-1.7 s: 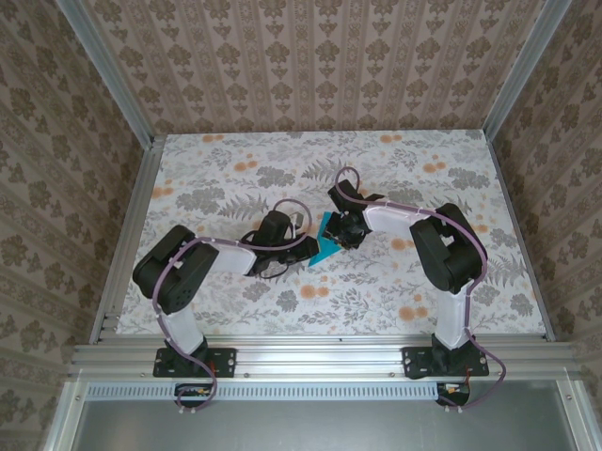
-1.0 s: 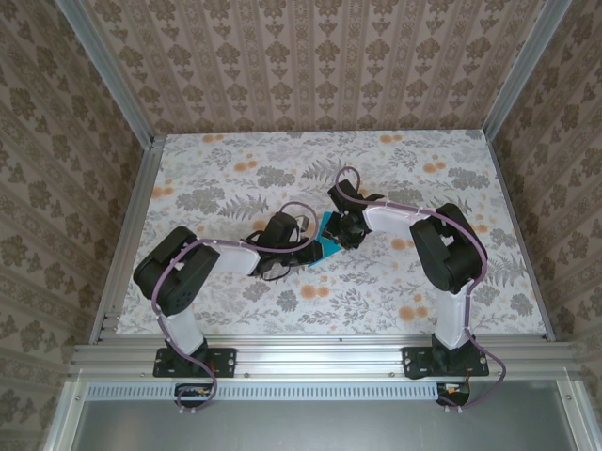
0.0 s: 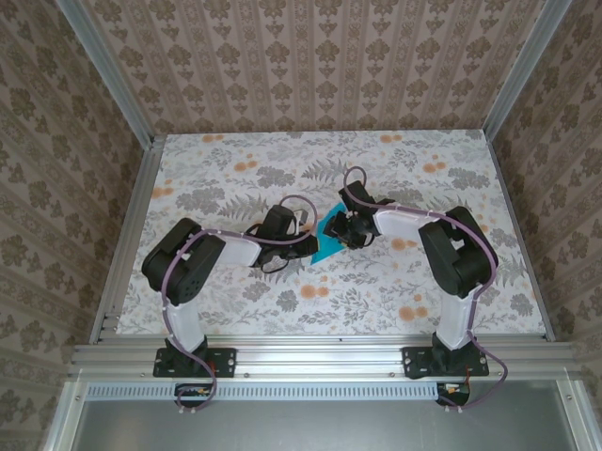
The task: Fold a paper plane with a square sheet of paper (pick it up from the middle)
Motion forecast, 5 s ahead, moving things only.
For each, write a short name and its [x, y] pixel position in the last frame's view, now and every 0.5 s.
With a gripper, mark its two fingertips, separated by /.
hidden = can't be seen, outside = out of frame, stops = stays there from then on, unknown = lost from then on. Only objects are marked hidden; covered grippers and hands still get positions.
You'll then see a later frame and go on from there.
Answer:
turquoise folded paper: [332, 233] [335, 233] [337, 234] [340, 234] [340, 233] stops
robot's left gripper: [317, 246]/[317, 246] [321, 246]/[321, 245] [323, 243]/[326, 242] [327, 242]/[331, 241] [332, 242]/[334, 241] [328, 242]/[334, 240] [332, 242]/[335, 241] [327, 243]/[334, 241] [321, 245]/[328, 243] [330, 243]/[334, 242] [333, 244]/[334, 244]
robot's right gripper: [330, 235]/[341, 242] [332, 236]/[346, 242] [333, 235]/[345, 240] [335, 237]/[347, 243] [336, 237]/[348, 242] [337, 236]/[348, 242] [338, 236]/[350, 242] stops

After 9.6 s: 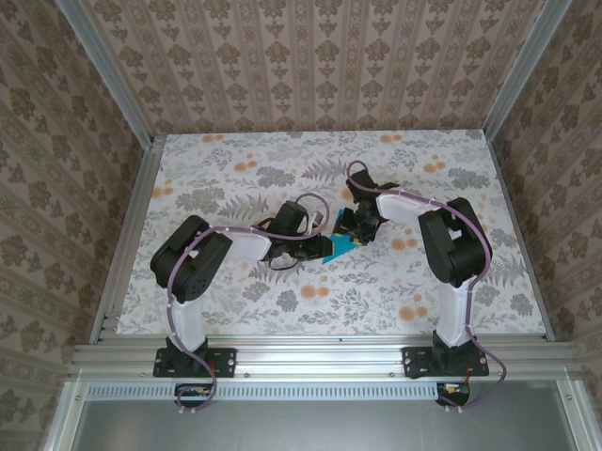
robot's left gripper: [328, 253]/[333, 252] [328, 255]/[332, 254] [322, 258]/[327, 256] [318, 245]/[322, 244] [327, 247]/[331, 245] [331, 250]/[335, 248] [330, 251]/[332, 251] stops
robot's right gripper: [340, 237]/[354, 243] [340, 238]/[354, 244] [340, 238]/[354, 244] [340, 238]/[354, 244] [340, 238]/[354, 244] [341, 239]/[354, 244] [341, 239]/[354, 244] [338, 235]/[353, 240] [340, 230]/[344, 232] [337, 241]/[337, 241] [337, 240]/[338, 240]

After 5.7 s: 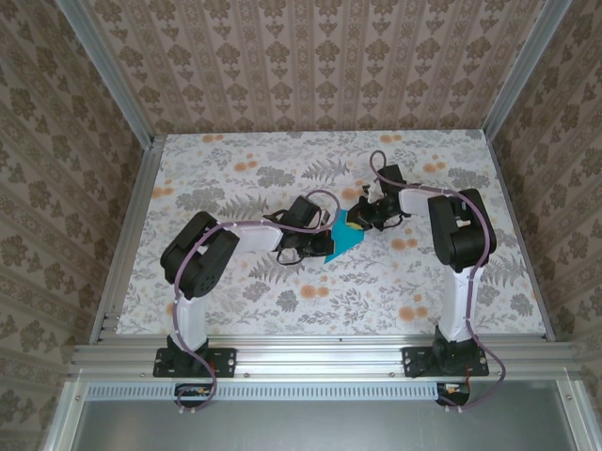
robot's left gripper: [330, 253]/[331, 253] [330, 254]/[331, 254] [330, 255]/[331, 255] [330, 249]/[335, 248] [331, 251]/[336, 250] [327, 255]/[329, 255] [321, 261]/[322, 261] [324, 260]/[326, 260] [324, 262]/[325, 261] [315, 269]/[318, 269] [315, 242]/[327, 240]
robot's right gripper: [347, 222]/[349, 224] [363, 196]/[366, 198] [346, 220]/[349, 222] [339, 234]/[341, 235] [337, 232]/[339, 234] [337, 231]/[339, 233] [337, 231]/[339, 233] [337, 231]/[339, 233] [337, 231]/[339, 233] [337, 231]/[339, 233] [345, 208]/[356, 215]

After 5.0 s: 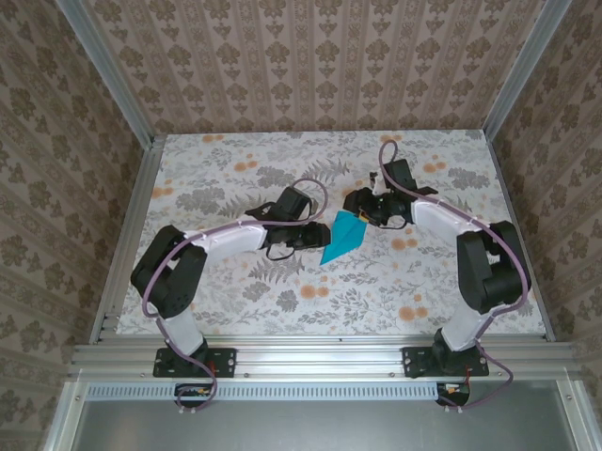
turquoise folded paper: [344, 235] [344, 235] [339, 227] [328, 209] [321, 195] [321, 197] [315, 202] [288, 216] [275, 224] [278, 228] [282, 232]
robot's left gripper: [315, 242]/[327, 240] [316, 243]/[327, 241] [312, 241]/[324, 239] [298, 232]/[315, 221] [309, 213]/[317, 205] [310, 213]/[314, 209] [310, 214]/[311, 214] [278, 224]/[279, 223] [265, 234]/[266, 234] [281, 243]/[290, 246] [269, 229]/[292, 229]
robot's right gripper: [344, 208]/[356, 215] [344, 224]/[353, 231] [339, 228]/[340, 228] [327, 199]/[327, 200] [322, 189]/[322, 190] [321, 191]/[322, 191] [323, 191]/[327, 199] [357, 199]/[374, 208] [366, 203]/[385, 213] [368, 205]/[387, 215] [337, 220]/[356, 225]

